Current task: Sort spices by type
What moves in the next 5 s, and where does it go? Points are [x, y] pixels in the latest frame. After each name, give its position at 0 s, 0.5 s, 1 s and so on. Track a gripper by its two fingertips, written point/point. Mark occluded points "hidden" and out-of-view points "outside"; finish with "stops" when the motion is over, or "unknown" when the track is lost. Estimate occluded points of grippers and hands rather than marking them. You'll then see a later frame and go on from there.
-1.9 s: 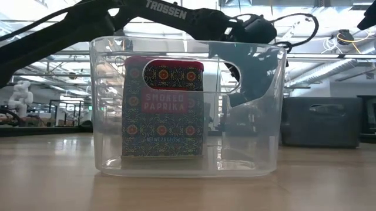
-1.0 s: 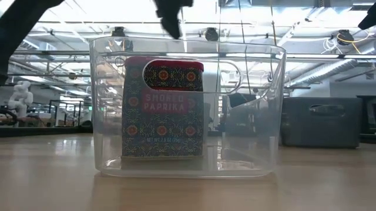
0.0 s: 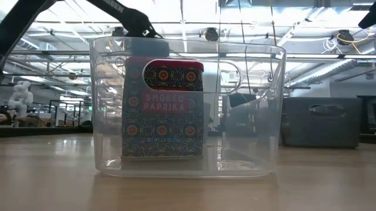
small jar of reddish-brown spice: hidden hidden hidden hidden hidden hidden [227, 76] [269, 70] [292, 61] [292, 60] hidden
robot's left gripper: [138, 99]/[143, 98] [111, 115]/[117, 115] [109, 124]/[114, 124] [110, 125]/[113, 125] [117, 112]/[119, 112] [154, 86]/[156, 83] [207, 74]/[209, 69] [260, 67]/[262, 62] [282, 57]/[286, 53] [285, 60]/[291, 56] [284, 77]/[291, 72]
robot's right gripper: [374, 11]/[363, 24] [375, 10]/[363, 23] [374, 9]/[362, 22] [373, 8]/[361, 22] [373, 8]/[361, 22] [372, 8]/[361, 22] [372, 8]/[361, 22] [353, 21]/[351, 29] [331, 28]/[332, 31] [337, 7]/[334, 18] [330, 1]/[328, 15]

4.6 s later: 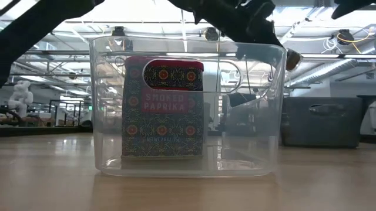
robot's left gripper: [282, 61]/[288, 55] [290, 87]/[298, 82] [286, 98]/[293, 96] [279, 110]/[286, 108] [276, 111]/[284, 109] [275, 111]/[284, 109] [265, 67]/[269, 64] [194, 72]/[197, 69] [170, 81]/[174, 76] [153, 58]/[154, 51] [144, 72]/[143, 64]
robot's right gripper: [337, 4]/[333, 16] [329, 3]/[327, 15] [323, 6]/[324, 18] [322, 5]/[323, 17] [322, 4]/[323, 17] [323, 4]/[323, 17] [324, 4]/[324, 17] [321, 8]/[323, 20] [295, 38]/[306, 41] [262, 76]/[273, 77] [259, 109]/[269, 109]

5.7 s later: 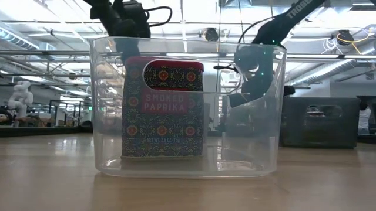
small dark spice jar: hidden hidden hidden hidden [266, 99] [284, 91] hidden hidden hidden hidden hidden
robot's left gripper: [143, 73]/[142, 66] [145, 72]/[144, 65] [148, 71]/[146, 63] [148, 70]/[147, 63] [150, 69]/[149, 62] [153, 68]/[151, 61] [153, 68]/[151, 61] [153, 68]/[151, 61] [153, 68]/[151, 61] [152, 68]/[151, 61] [162, 62]/[163, 55]
robot's right gripper: [263, 119]/[274, 118] [264, 125]/[274, 124] [267, 128]/[273, 127] [270, 127]/[276, 127] [266, 93]/[271, 95] [278, 85]/[282, 87] [296, 108]/[300, 109] [298, 118]/[303, 119] [298, 118]/[305, 120] [298, 118]/[306, 120] [279, 102]/[285, 105]

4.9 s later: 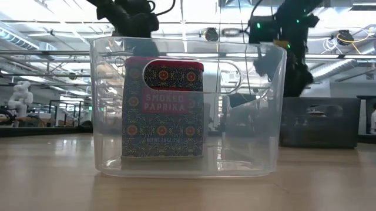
robot's left gripper: [159, 64]/[159, 57] [182, 80]/[185, 75] [195, 98]/[203, 95] [194, 110]/[203, 110] [194, 120]/[203, 120] [191, 117]/[199, 117] [185, 117]/[192, 118] [187, 117]/[192, 118] [184, 111]/[186, 111] [189, 111]/[191, 111] [191, 117]/[193, 118]
robot's right gripper: [285, 107]/[291, 110] [261, 84]/[268, 86] [266, 86]/[270, 84] [279, 70]/[285, 70] [286, 63]/[291, 64] [287, 63]/[292, 64] [286, 63]/[292, 64] [286, 63]/[292, 64] [285, 74]/[290, 74] stops

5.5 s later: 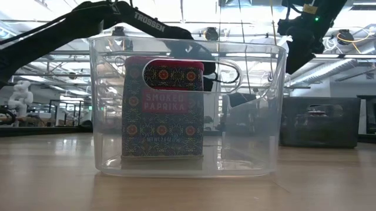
small jar of orange-brown spice: hidden hidden hidden hidden hidden [258, 68] [295, 62] hidden hidden hidden hidden
robot's left gripper: [189, 120]/[190, 121] [189, 123]/[190, 124] [188, 123]/[190, 124] [191, 113]/[193, 113] [210, 81]/[211, 80] [255, 49]/[255, 43] [290, 63]/[292, 59] [284, 98]/[287, 99] [278, 116]/[280, 117] [278, 111]/[282, 113] [246, 70]/[246, 69]

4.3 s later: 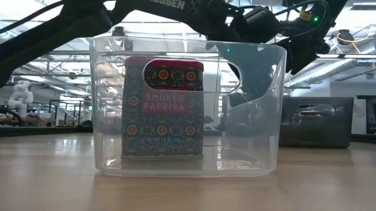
robot's left gripper: [280, 114]/[284, 117] [265, 82]/[268, 83] [196, 66]/[194, 63] [165, 13]/[164, 3] [139, 51]/[136, 40] [126, 112]/[126, 105] [133, 133]/[133, 129] [136, 133]/[137, 128] [140, 108]/[140, 101] [148, 75]/[139, 57] [144, 74]/[134, 56]
robot's right gripper: [285, 73]/[292, 74] [284, 72]/[291, 73] [284, 68]/[292, 69] [285, 65]/[292, 70] [272, 56]/[276, 65] [269, 66]/[274, 76] [268, 66]/[273, 76] [269, 66]/[273, 76] [272, 45]/[272, 61] [281, 66]/[271, 83] [274, 99]/[267, 106]

